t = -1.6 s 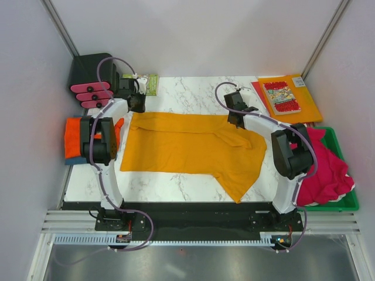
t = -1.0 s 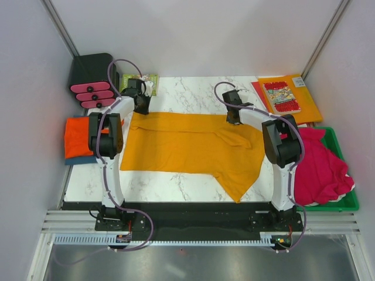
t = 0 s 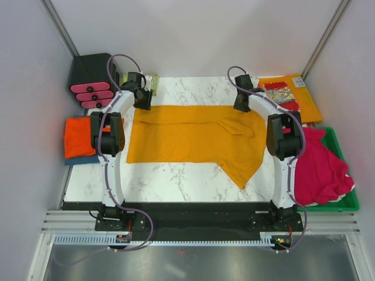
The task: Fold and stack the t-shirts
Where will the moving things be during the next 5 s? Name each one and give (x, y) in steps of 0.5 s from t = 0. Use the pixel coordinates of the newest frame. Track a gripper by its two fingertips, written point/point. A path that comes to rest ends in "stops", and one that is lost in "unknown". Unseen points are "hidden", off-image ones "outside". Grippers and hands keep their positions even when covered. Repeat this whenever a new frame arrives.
robot's left gripper: (145, 108)/(151, 109) (140, 111)/(146, 112) (145, 129)/(148, 129) (147, 131)/(150, 132) stops
robot's right gripper: (239, 109)/(243, 110) (221, 113)/(230, 114) (235, 124)/(239, 125) (232, 130)/(238, 130) (230, 131)/(235, 131) (233, 130)/(233, 130) (231, 131)/(231, 131) (228, 137)/(228, 137) (232, 124)/(232, 124) (240, 124)/(240, 124) (240, 108)/(240, 108)

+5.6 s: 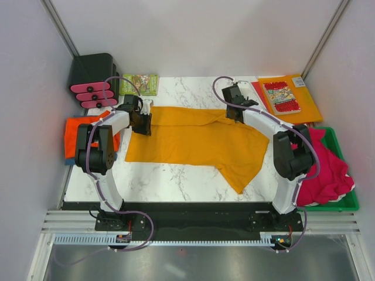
robot's left gripper: (148, 134)/(151, 134) (148, 134)/(151, 134) (148, 134)/(151, 134) (148, 134)/(151, 134) (148, 134)/(151, 134) (148, 134)/(151, 134) (148, 134)/(151, 134) (147, 120)/(150, 120) (149, 112)/(152, 113) (147, 111)/(150, 111) (144, 110)/(148, 110)
robot's right gripper: (234, 114)/(241, 115) (235, 120)/(242, 121) (244, 121)/(250, 122) (246, 119)/(246, 119) (248, 121)/(248, 121) (242, 140)/(242, 140) (234, 127)/(246, 129) (240, 116)/(240, 116) (238, 119)/(238, 119) (241, 112)/(241, 112) (243, 109)/(245, 109)

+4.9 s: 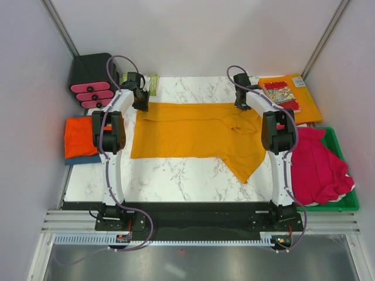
robot's left gripper: (144, 110)/(147, 111) (142, 105)/(147, 106) (145, 120)/(149, 120) (145, 123)/(149, 123) (145, 123)/(149, 123) (145, 122)/(150, 123) (146, 124)/(150, 124) (147, 125)/(151, 125) (147, 125)/(151, 126) (147, 125)/(151, 125) (147, 120)/(151, 121)
robot's right gripper: (244, 109)/(244, 109) (238, 104)/(246, 106) (228, 126)/(231, 125) (229, 129)/(232, 129) (231, 128)/(231, 128) (230, 129)/(230, 129) (224, 127)/(224, 127) (215, 133)/(220, 133) (231, 109)/(231, 109) (233, 131)/(233, 131) (231, 108)/(236, 109)

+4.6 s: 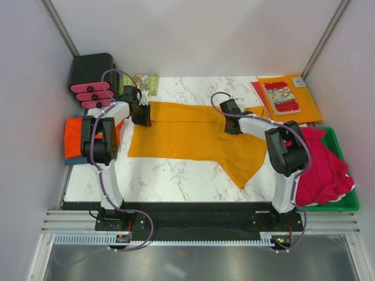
yellow-orange t-shirt: (201, 135) (201, 136) (200, 136) (200, 136) (200, 136) (200, 136) (200, 136) (201, 136) (201, 132) (201, 128) (203, 128)
robot's left gripper: (147, 125)/(151, 125) (147, 112)/(151, 112) (147, 114)/(151, 114) (144, 119)/(146, 119) (137, 120)/(142, 120) (150, 106)/(153, 106) (148, 119)/(150, 119) (145, 121)/(147, 121) (145, 115)/(147, 115) (138, 108)/(144, 108) (132, 135)/(137, 136)
robot's right gripper: (234, 132)/(234, 132) (233, 98)/(233, 98) (235, 113)/(235, 113) (235, 113)/(235, 113) (235, 113)/(235, 113) (235, 113)/(235, 113) (235, 113)/(235, 113) (235, 113)/(235, 113) (234, 105)/(234, 105) (234, 101)/(243, 103) (226, 138)/(234, 139)

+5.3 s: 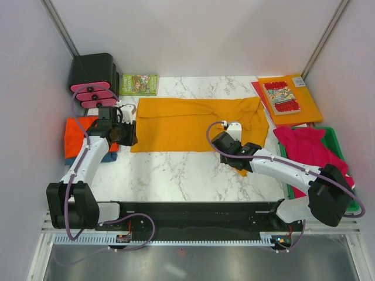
robot's left gripper: (133, 140)/(137, 141) (135, 150)/(139, 151) (132, 150)/(139, 151) (135, 148)/(135, 148) (136, 148)/(136, 148) stops
robot's right gripper: (225, 156)/(231, 155) (227, 161)/(234, 161) (227, 161)/(234, 161) (227, 161)/(234, 161) (231, 161)/(241, 159) (228, 168)/(237, 166) (230, 166)/(230, 166) (229, 149)/(229, 149) (245, 140)/(245, 140) (245, 136)/(251, 137) (233, 142)/(240, 142)

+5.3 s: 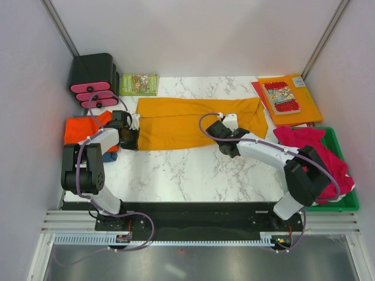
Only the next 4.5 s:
robot's right gripper: (234, 148)/(235, 148) (226, 136)/(227, 136) (232, 138)/(232, 138) (236, 157)/(236, 157) (228, 142)/(228, 142) (225, 124)/(231, 124) (241, 128)/(249, 130) (237, 135)/(244, 137) (239, 137)/(245, 139) (241, 136)/(243, 137)

